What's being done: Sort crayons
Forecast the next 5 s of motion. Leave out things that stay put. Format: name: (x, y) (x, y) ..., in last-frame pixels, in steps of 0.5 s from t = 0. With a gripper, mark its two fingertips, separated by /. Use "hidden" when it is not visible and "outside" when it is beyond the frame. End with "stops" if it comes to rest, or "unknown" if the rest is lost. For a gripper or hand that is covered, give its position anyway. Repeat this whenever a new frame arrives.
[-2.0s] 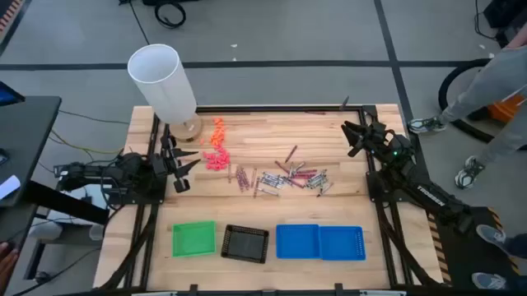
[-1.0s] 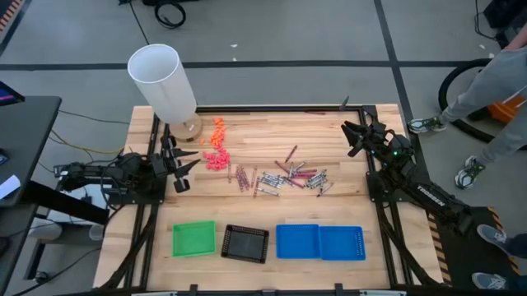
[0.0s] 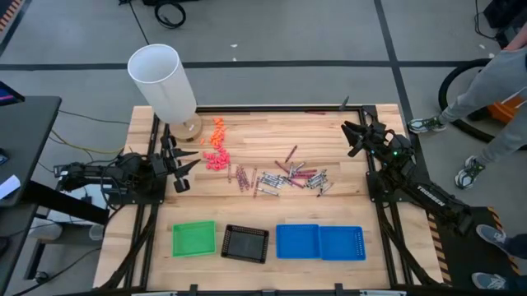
robot's left gripper: (199, 154)/(201, 160) (198, 153)/(200, 160) (199, 154)/(199, 159) (203, 145)/(205, 151) (211, 145)/(214, 150) (223, 146)/(226, 151) (229, 148)/(231, 153) stops
robot's right gripper: (342, 125)/(345, 122) (342, 125)/(345, 122) (342, 125)/(345, 121) (347, 120)/(349, 116) (337, 126)/(339, 122) (326, 134)/(328, 130) (313, 139)/(316, 134) (296, 144)/(299, 138) (289, 152)/(290, 146) (289, 156)/(289, 150) (294, 158)/(294, 153)

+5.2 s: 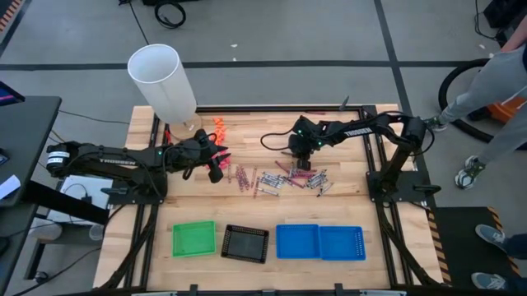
dark red crayon: (291, 154) (293, 150) (292, 164) (290, 181) (291, 216) (297, 233) (295, 245) (292, 251) stops
robot's right gripper: (295, 158)/(295, 154) (294, 151)/(294, 149) (286, 161)/(286, 159) (286, 192)/(286, 190) (296, 220)/(296, 218) (296, 240)/(296, 238) (298, 244)/(298, 239) (295, 222)/(296, 216) (303, 200)/(305, 195) (312, 183)/(315, 178) (304, 171)/(306, 166)

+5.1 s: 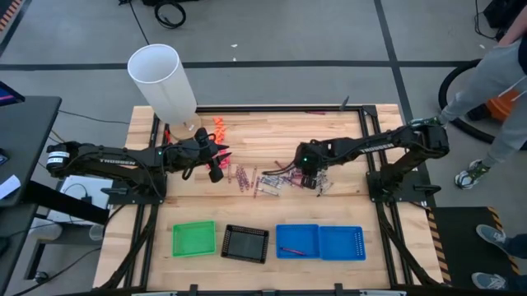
dark red crayon: hidden hidden (306, 171) (306, 171) (306, 171) (304, 170) (300, 184) (298, 207) (299, 226) (300, 237) (296, 230)
robot's left gripper: (230, 147)/(232, 153) (228, 149)/(230, 154) (229, 148)/(231, 154) (230, 147)/(232, 153) (230, 147)/(232, 153) (230, 147)/(232, 153) (230, 147)/(232, 153) (230, 147)/(232, 153) (232, 153)/(234, 158) (236, 172)/(237, 177) (226, 170)/(229, 174)
robot's right gripper: (302, 170)/(303, 164) (302, 170)/(303, 165) (299, 176)/(299, 170) (308, 172)/(308, 166) (312, 172)/(312, 168) (313, 172)/(313, 170) (304, 185)/(304, 183) (304, 216)/(303, 214) (304, 232)/(303, 230) (304, 236)/(304, 231) (298, 215)/(298, 210)

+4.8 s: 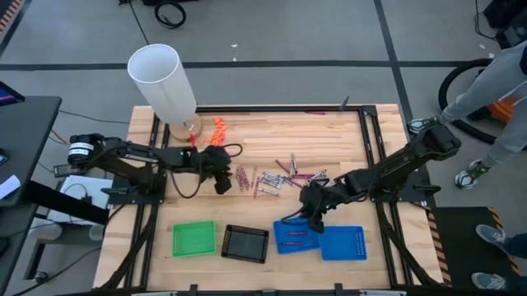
robot's left gripper: (231, 170)/(233, 175) (227, 170)/(230, 175) (227, 171)/(231, 175) (227, 171)/(231, 174) (224, 172)/(233, 177) (227, 172)/(233, 175) (227, 172)/(233, 175) (226, 177)/(230, 179) (223, 177)/(224, 178) (237, 191)/(237, 192) (244, 231)/(244, 231)
robot's right gripper: (299, 217)/(300, 212) (292, 196)/(294, 191) (291, 188)/(293, 183) (286, 187)/(287, 181) (288, 188)/(288, 182) (288, 190)/(289, 184) (288, 190)/(289, 185) (288, 190)/(288, 185) (288, 190)/(289, 185) (292, 193)/(292, 188) (294, 192)/(294, 187)

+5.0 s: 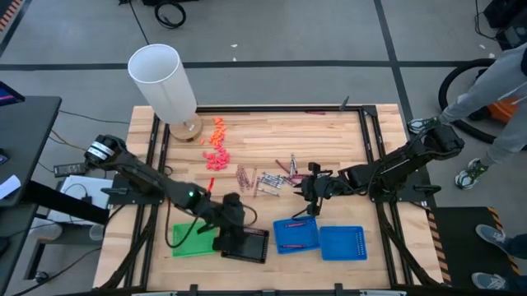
peach crayon: (253, 178) (253, 178) (253, 178) hidden hidden hidden hidden hidden hidden (223, 203) (223, 203)
pink crayon: (240, 182) (240, 182) (240, 182) hidden hidden (240, 182) (240, 182) hidden hidden (217, 181) (217, 181)
pink crayon: (241, 176) (241, 176) (241, 176) hidden hidden (241, 176) (241, 176) hidden hidden hidden (231, 178)
robot's left gripper: (244, 231)/(244, 231) (243, 237)/(242, 241) (252, 199)/(254, 207) (252, 179)/(256, 185) (256, 169)/(261, 174) (253, 164)/(258, 167) (252, 166)/(257, 169) (254, 168)/(256, 169) (257, 167)/(257, 167) (245, 173)/(246, 174) (241, 167)/(246, 171)

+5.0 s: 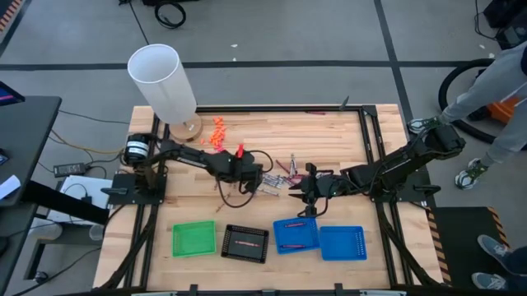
pink crayon: (236, 178) (236, 178) (236, 177) hidden hidden (248, 235) stops
robot's left gripper: (241, 167)/(246, 171) (242, 168)/(245, 171) (246, 170)/(247, 171) (251, 183)/(251, 184) (251, 221)/(251, 222) (250, 235)/(249, 237) (253, 216)/(254, 222) (257, 195)/(260, 199) (257, 186)/(262, 192) (250, 184)/(256, 190) (245, 185)/(247, 187)

